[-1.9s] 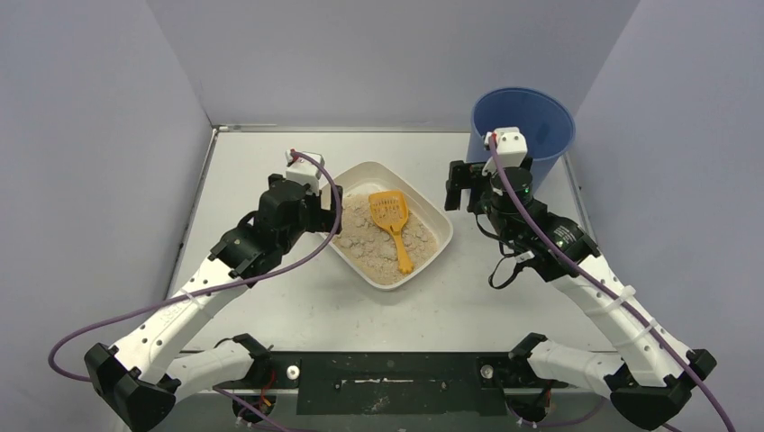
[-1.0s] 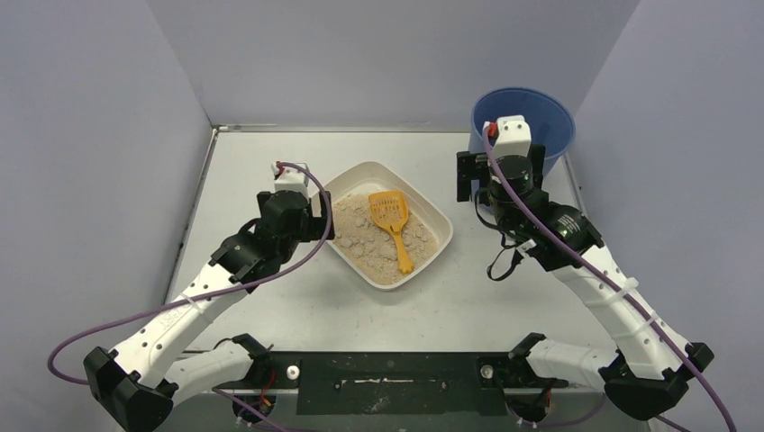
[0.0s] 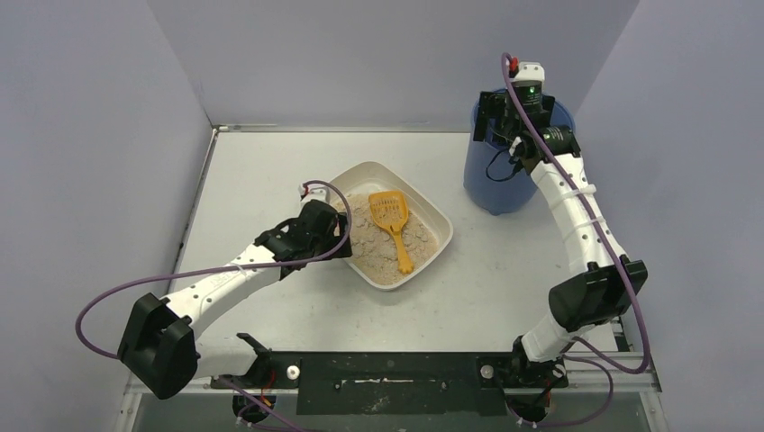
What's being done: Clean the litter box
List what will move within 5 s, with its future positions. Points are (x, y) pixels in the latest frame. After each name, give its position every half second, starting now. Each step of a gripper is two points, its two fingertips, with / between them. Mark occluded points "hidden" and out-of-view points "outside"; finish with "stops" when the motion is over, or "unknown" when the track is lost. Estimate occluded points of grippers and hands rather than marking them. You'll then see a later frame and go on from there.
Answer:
white litter tray: (384, 224) (384, 224) (387, 225) (395, 236) (386, 248) (364, 251) stops
yellow slotted scoop: (393, 223) (393, 223) (396, 225) (406, 240) (399, 254) (376, 256) stops
blue bucket: (516, 148) (516, 149) (521, 152) (523, 161) (515, 179) (512, 199) (516, 203) (518, 205) (507, 192) (489, 175) (486, 173)
beige litter clumps: (377, 239) (377, 239) (379, 240) (384, 248) (376, 259) (356, 262) stops
robot's left gripper: (317, 250)/(347, 247) (327, 251)/(354, 248) (336, 254)/(350, 252) (343, 247)/(346, 247) (332, 251)/(335, 251) (306, 258)/(309, 257) (306, 262)/(308, 261) stops
robot's right gripper: (483, 130)/(526, 133) (472, 135)/(508, 137) (473, 140)/(493, 141) (483, 139)/(488, 139) (467, 158)/(472, 157) (465, 186)/(471, 185) (463, 193)/(475, 190) (466, 188)/(470, 187) (454, 174)/(459, 173) (440, 158)/(444, 156) (420, 164)/(451, 150)

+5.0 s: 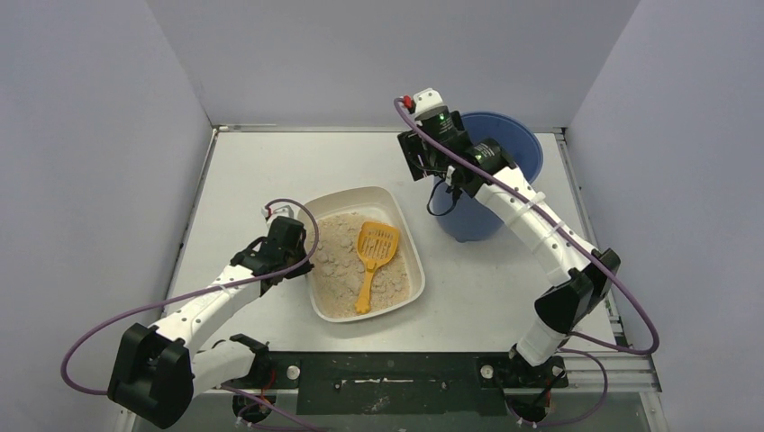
beige litter clumps: (356, 265) (362, 267) (368, 269) (371, 267) (376, 265) stops
robot's left gripper: (306, 265)/(309, 264) (312, 270)/(315, 268) (322, 274)/(324, 273) (320, 279)/(334, 269) (300, 256)/(327, 246) (282, 238)/(319, 232) (275, 237)/(312, 231) (267, 227)/(306, 220) (267, 207)/(308, 203) (307, 232)/(339, 235) (343, 246)/(358, 250)
robot's right gripper: (419, 164)/(450, 150) (400, 196)/(438, 182) (381, 267)/(416, 255) (375, 264)/(409, 260) (377, 265)/(403, 264) (380, 267)/(401, 267) (386, 269)/(392, 269) (386, 258)/(395, 258) (389, 261)/(397, 256) (392, 268)/(397, 258) (404, 274)/(406, 263)

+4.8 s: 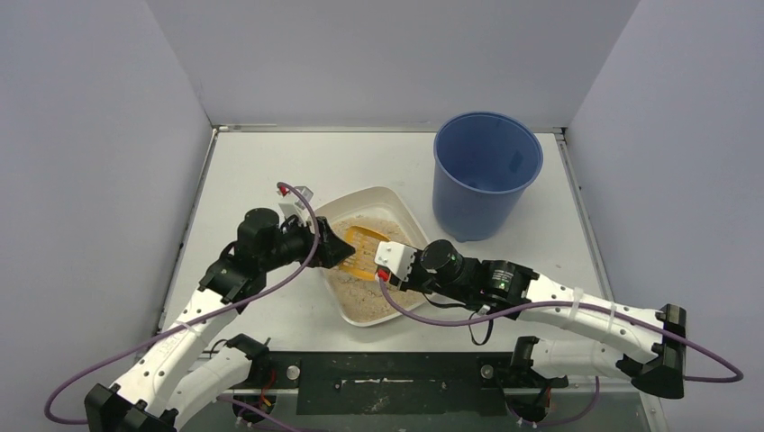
yellow slotted scoop: (377, 259) (381, 267) (382, 265) (382, 262) (382, 254) (380, 244) stops
robot's left gripper: (333, 245)/(354, 248) (355, 248)/(361, 250) (360, 251)/(363, 252) (362, 252)/(362, 252) (358, 248)/(359, 248) (354, 236)/(355, 236) stops
robot's right gripper: (401, 270)/(404, 260) (405, 278)/(407, 267) (407, 274)/(409, 263) (407, 273)/(409, 262) (415, 262)/(437, 231) (420, 239)/(457, 220) (420, 252)/(448, 230) (425, 272)/(440, 246) (415, 269)/(424, 251) (416, 269)/(422, 256) (418, 265)/(421, 260)

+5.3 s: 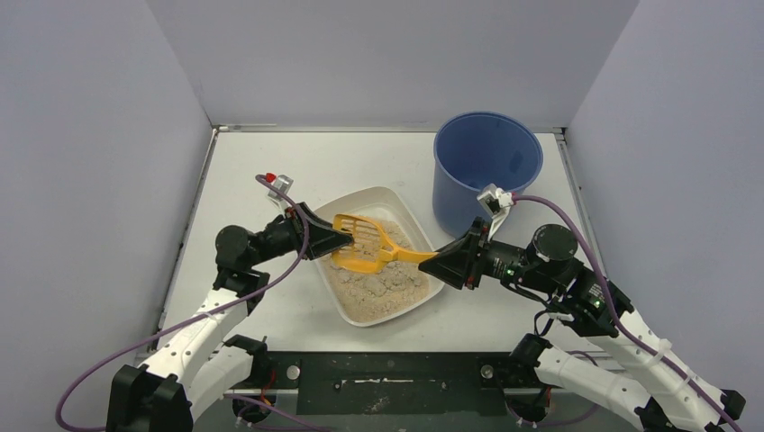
white litter tray: (376, 257) (376, 257) (376, 257) (376, 257) (378, 256) (381, 255) (379, 258) (375, 261) (372, 263) (369, 263) (361, 263)
yellow slotted scoop: (378, 247) (391, 228) (416, 241) (425, 252) (427, 260) (427, 266) (415, 271) (391, 271) (375, 265) (372, 260) (380, 257)
beige litter clumps: (378, 265) (378, 265) (378, 265) (378, 265) (380, 265) (383, 265) (382, 268) (366, 264) (353, 257) (350, 252) (361, 251)
robot's left gripper: (353, 233)/(353, 236) (341, 224)/(355, 224) (302, 214)/(330, 209) (295, 224)/(323, 221) (304, 227)/(322, 225) (313, 227)/(316, 227) (308, 236)/(311, 235) (303, 243)/(306, 242) (297, 246)/(301, 245) (293, 243)/(297, 242) (283, 243)/(287, 243)
robot's right gripper: (419, 263)/(422, 258) (423, 242)/(428, 240) (428, 247)/(435, 247) (439, 247)/(446, 249) (438, 257)/(445, 259) (434, 257)/(441, 259) (427, 272)/(434, 275) (407, 281)/(413, 284) (391, 276)/(396, 280) (395, 270)/(398, 273) (403, 267)/(406, 270)

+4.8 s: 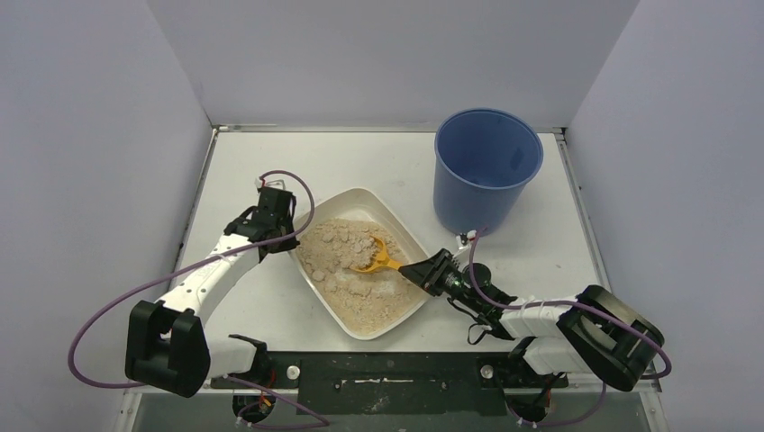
yellow slotted scoop: (378, 257) (382, 258) (382, 251) (378, 246) (371, 242) (379, 238) (374, 243) (374, 245) (377, 243) (379, 226) (407, 176)
beige litter clumps: (359, 251) (363, 252) (366, 244) (364, 238) (356, 237) (368, 233) (363, 241) (365, 242) (368, 239) (370, 221) (399, 170)
robot's left gripper: (285, 243)/(289, 242) (274, 243)/(284, 241) (266, 243)/(290, 238) (266, 238)/(294, 232) (265, 238)/(299, 230) (265, 237)/(301, 229) stops
robot's right gripper: (401, 268)/(404, 270) (406, 271)/(408, 272) (409, 267)/(410, 268) (410, 263)/(410, 265) (411, 258)/(410, 260) (415, 256)/(415, 258) (410, 259)/(410, 261) (410, 259)/(410, 262) (411, 260)/(411, 262) (414, 252)/(414, 255) (435, 204)/(435, 206)

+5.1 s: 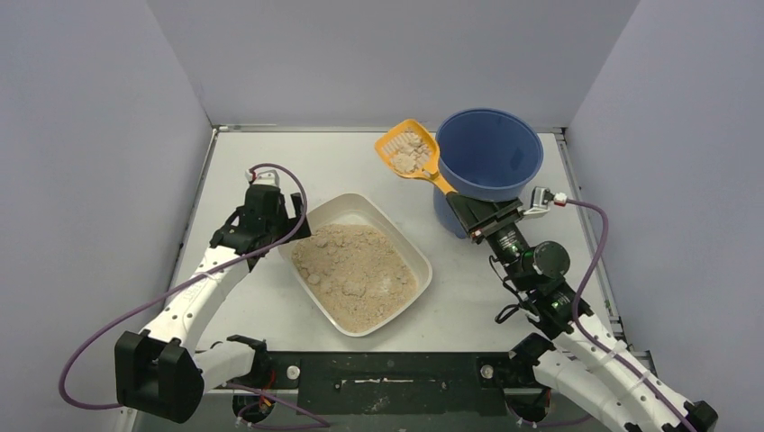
white litter tray: (356, 264) (356, 264) (356, 264) (356, 264) (356, 264) (356, 264) (356, 264) (356, 264) (360, 260) (369, 237) (368, 241)
yellow slotted scoop: (417, 160) (460, 156) (503, 153) (507, 141) (507, 134) (460, 124) (413, 175) (404, 236) (408, 262) (409, 264) (417, 249)
beige litter clumps: (409, 153) (455, 148) (501, 143) (477, 163) hidden hidden hidden hidden hidden hidden hidden
robot's left gripper: (270, 234)/(305, 226) (275, 234)/(311, 228) (282, 234)/(318, 230) (284, 234)/(321, 232) (284, 234)/(320, 232) (278, 235)/(315, 232) (267, 240)/(303, 233) (275, 236)/(306, 231) (285, 237)/(296, 235) (295, 245)/(299, 244) (290, 254)/(293, 253)
robot's right gripper: (450, 192)/(450, 195) (490, 178)/(493, 182) (505, 181)/(513, 184) (503, 175)/(513, 172) (504, 165)/(514, 161) (473, 148)/(483, 144) (435, 192)/(443, 188) (420, 239)/(427, 237) (421, 253)/(428, 253) (418, 256)/(426, 256) (430, 242)/(438, 242)

